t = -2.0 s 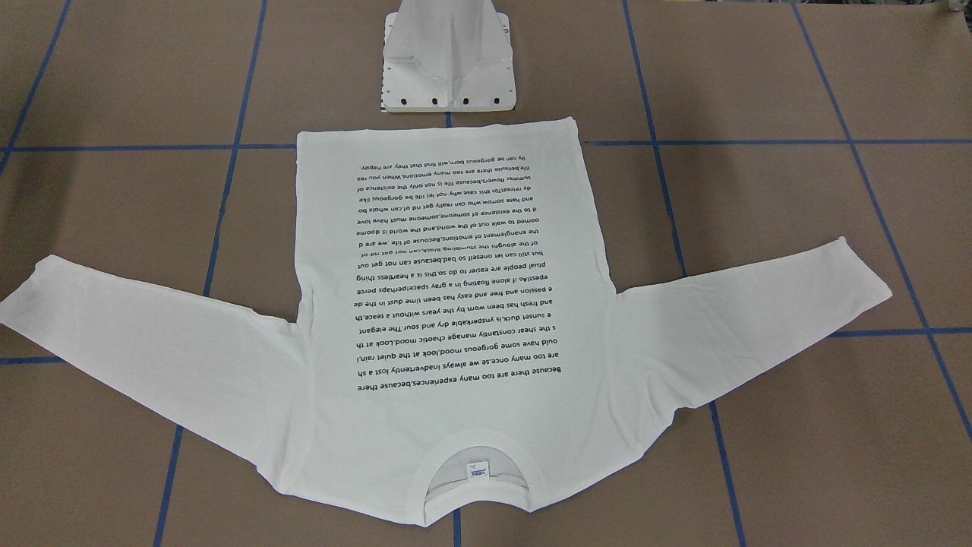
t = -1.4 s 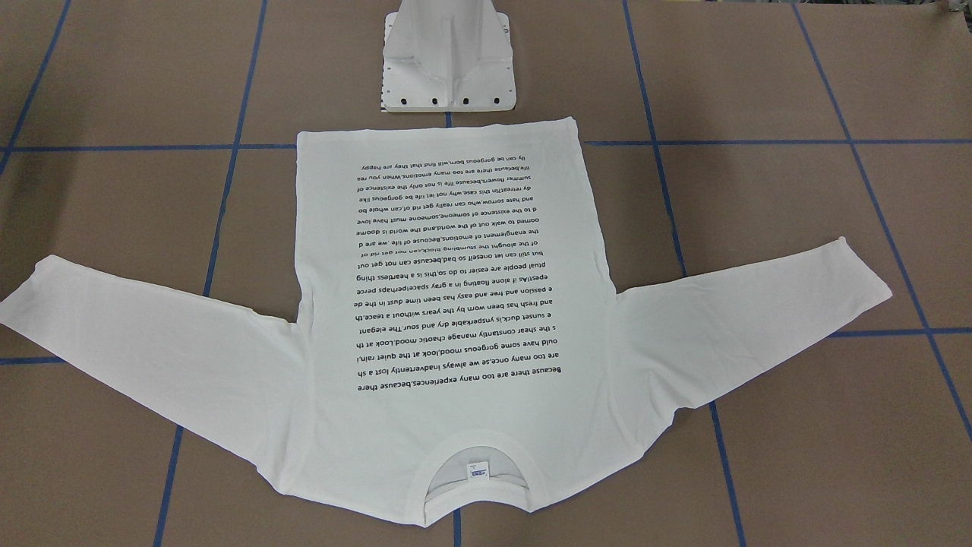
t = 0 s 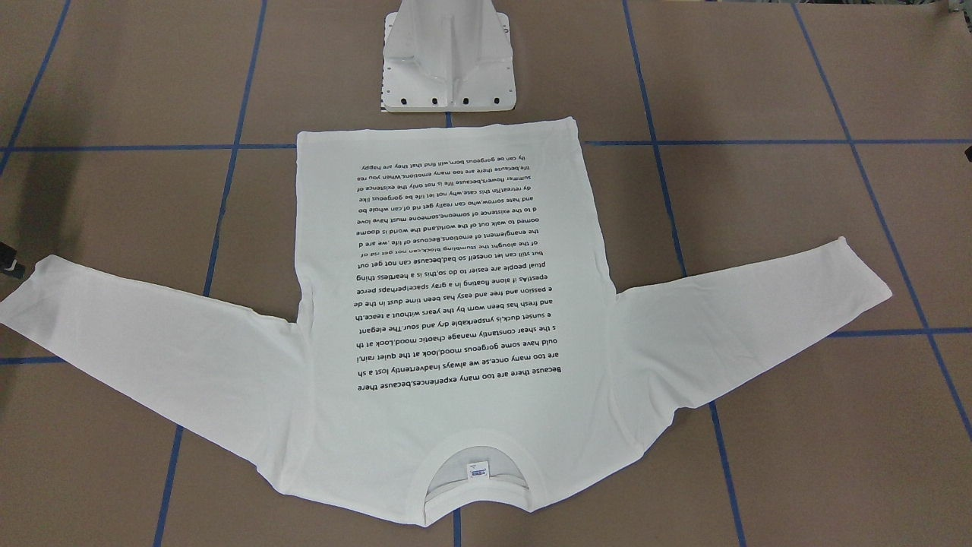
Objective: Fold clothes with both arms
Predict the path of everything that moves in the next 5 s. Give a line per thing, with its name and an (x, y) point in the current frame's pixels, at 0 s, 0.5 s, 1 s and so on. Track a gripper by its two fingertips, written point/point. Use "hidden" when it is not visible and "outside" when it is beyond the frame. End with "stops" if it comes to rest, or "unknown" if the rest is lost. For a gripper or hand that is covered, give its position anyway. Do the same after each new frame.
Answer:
white long-sleeved printed shirt: (451, 327) (451, 327) (451, 327) (451, 327) (451, 327) (451, 327) (451, 327) (461, 327) (476, 328) (483, 327) (491, 325)
robot's right gripper: (23, 274)/outside (47, 281)/(9, 273) (45, 285)/(9, 276) (46, 288)/(13, 279) (49, 291)/(22, 283) (44, 289)/(36, 287) (45, 285)/(44, 284) (97, 295)/(95, 294) (278, 310)/(276, 310) (507, 324)/(505, 323) (569, 316)/(566, 315)

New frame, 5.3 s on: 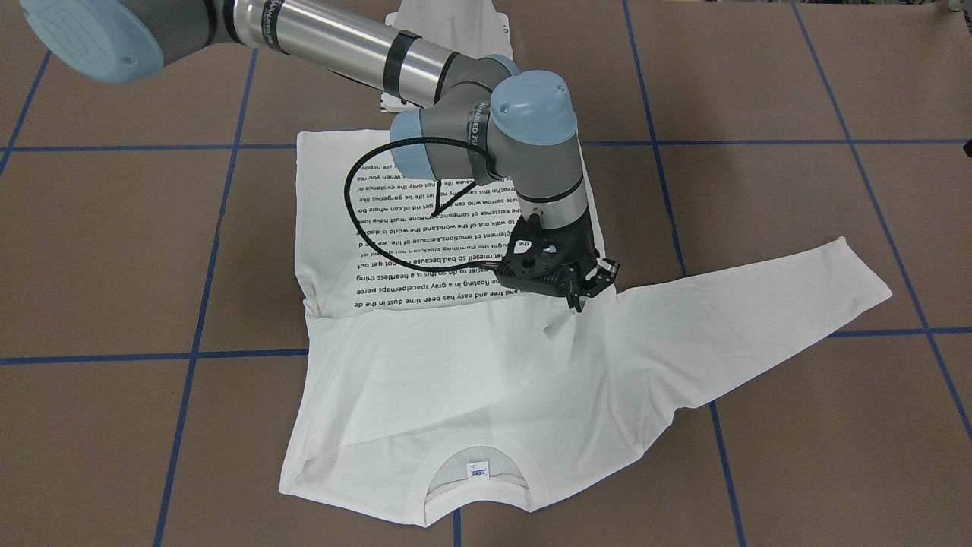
robot's left gripper: outside/(969, 155) outside/(969, 155) outside/(969, 155) outside/(948, 168) (961, 238)/(910, 227) (901, 262)/(860, 257) (895, 269)/(858, 266) (892, 277)/(858, 274) (892, 286)/(858, 283) stops
robot's right gripper: (579, 309)/(577, 308) (597, 293)/(594, 292) (615, 297)/(579, 292) (577, 309)/(522, 299) (416, 305)/(365, 291) (327, 271)/(276, 264) (320, 266)/(269, 260) (318, 262)/(267, 257) (315, 257)/(264, 252) stops

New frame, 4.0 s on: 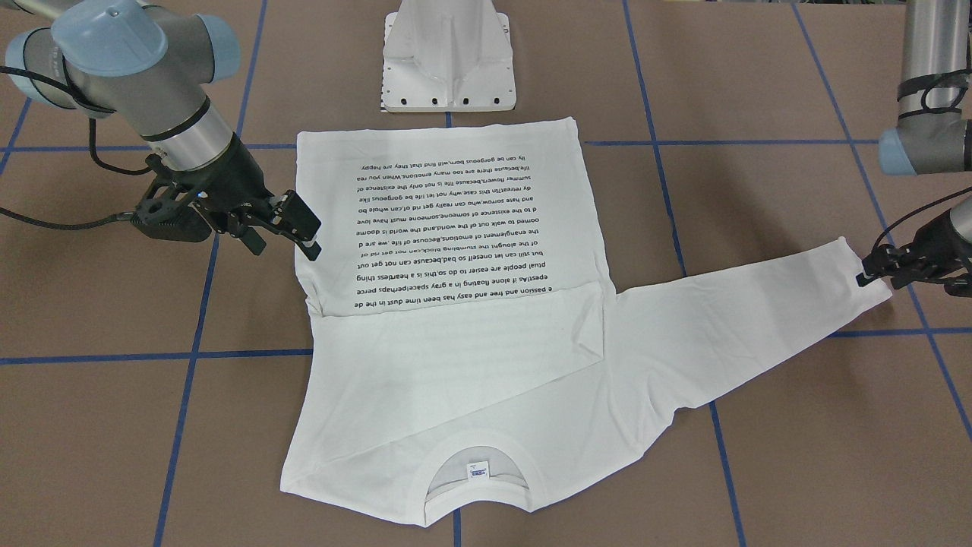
white long-sleeved printed shirt: (495, 324) (495, 324) (495, 324) (494, 324) (490, 324) (480, 324) (464, 324) stops
robot's left gripper: (892, 286)/(858, 283) (893, 285)/(860, 282) (888, 285)/(864, 284) (877, 288)/(875, 287) (851, 290)/(850, 290) (675, 259)/(675, 260) (449, 237)/(448, 237) (339, 278)/(338, 278) (319, 287)/(318, 287) (315, 274)/(291, 277) (363, 252)/(327, 255)
robot's right gripper: (315, 257)/(264, 252) (314, 256)/(263, 251) (311, 253)/(261, 248) (308, 251)/(258, 246) (291, 252)/(240, 246) (208, 253)/(157, 251) (108, 252)/(55, 254) (85, 253)/(32, 255) (80, 261)/(27, 261) (85, 259)/(31, 259) (188, 237)/(138, 235)

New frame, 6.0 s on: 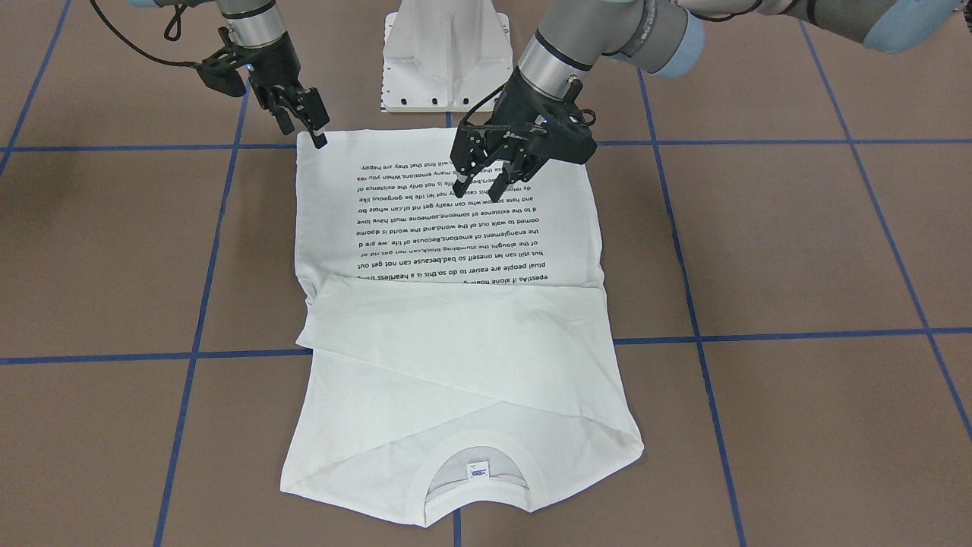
robot's left gripper: (490, 200)/(457, 195) (492, 200)/(459, 195) (495, 202)/(461, 197) (496, 201)/(463, 196) (497, 200)/(463, 195) (512, 196)/(479, 191) (534, 147)/(505, 148) (570, 112)/(543, 116) (587, 119)/(562, 127) (579, 124)/(558, 132) (576, 116)/(558, 124)
robot's right gripper: (322, 148)/(292, 135) (317, 148)/(292, 134) (317, 148)/(294, 135) (318, 144)/(295, 131) (316, 145)/(297, 134) (306, 140)/(305, 140) (310, 132)/(309, 131) (313, 126)/(312, 126) stops

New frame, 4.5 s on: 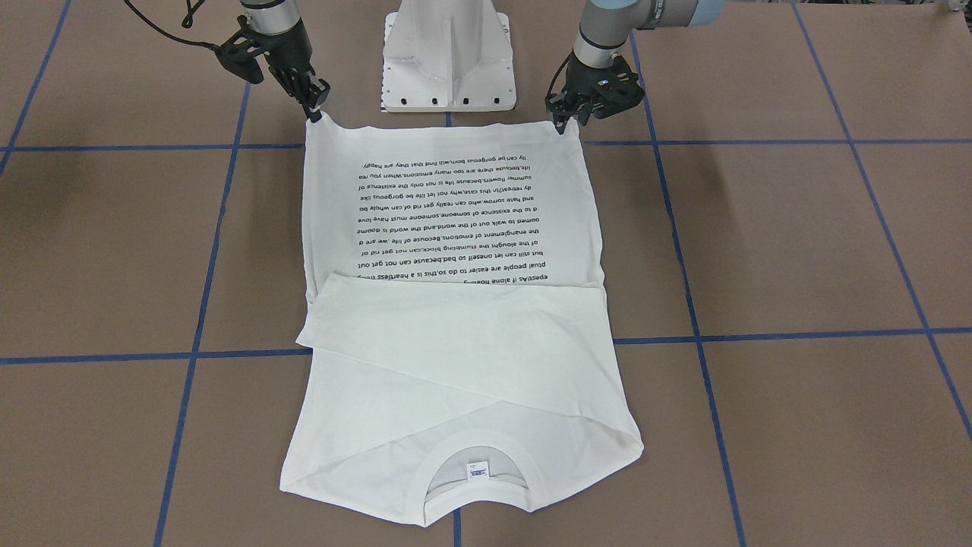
white long-sleeved printed shirt: (457, 322) (457, 321) (457, 320) (457, 314) (454, 276) (454, 293) (454, 311) (453, 325) (452, 335) (451, 346) (450, 349)
robot's left gripper: (579, 125)/(558, 133) (577, 117)/(558, 124) (570, 118)/(565, 121) (568, 110)/(568, 110) (573, 66)/(573, 66) (569, 59)/(569, 60) (588, 162)/(587, 162) (618, 276)/(618, 276) (623, 370)/(623, 370) (624, 426)/(624, 426) (625, 432)/(625, 432)
robot's right gripper: (317, 121)/(316, 121) (317, 121)/(316, 120) (317, 119)/(316, 118) (320, 113)/(319, 112) (329, 72)/(327, 71) (307, 83)/(306, 83) (303, 147)/(302, 146) (271, 246)/(269, 245) (260, 346)/(259, 345) (260, 388)/(258, 387) (264, 400)/(262, 398)

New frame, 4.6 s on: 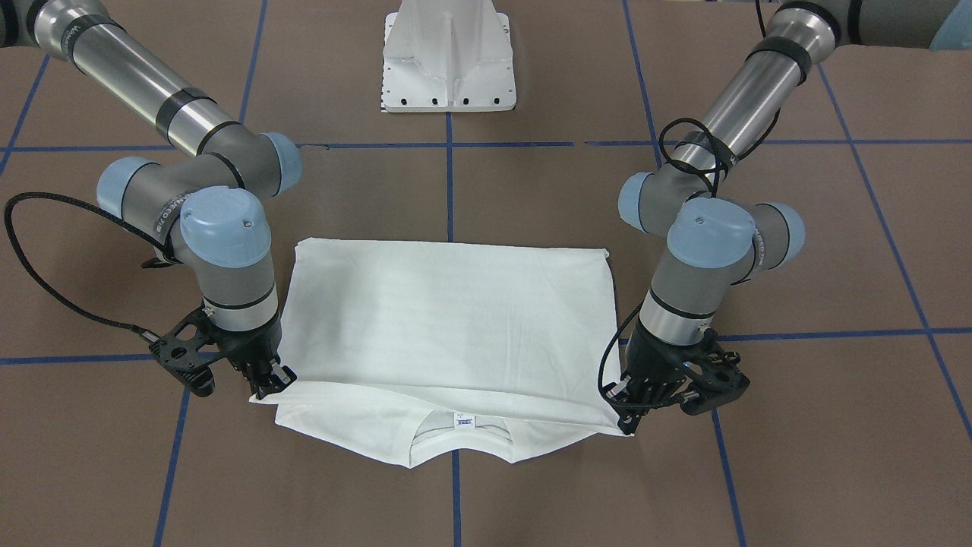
white long-sleeved printed shirt: (451, 348) (450, 349) (449, 350) (448, 351) (448, 351) (448, 351) (448, 351) (419, 302) (389, 250) (361, 202) (361, 197)
robot's left gripper: (624, 430)/(624, 430) (625, 432)/(624, 432) (654, 420)/(636, 424) (658, 414)/(639, 417) (659, 409)/(639, 413) (657, 408)/(638, 411) (658, 408)/(638, 411) (652, 393)/(632, 395) (619, 317)/(602, 317) (580, 203)/(562, 204) (531, 167)/(506, 173)
robot's right gripper: (262, 393)/(260, 392) (266, 401)/(262, 398) (283, 398)/(254, 376) (301, 301)/(265, 274) (314, 271)/(288, 242) (318, 267)/(294, 239) (318, 255)/(309, 245) (309, 212)/(308, 212) (306, 125)/(306, 124) (308, 64)/(308, 64) (309, 50)/(308, 49)

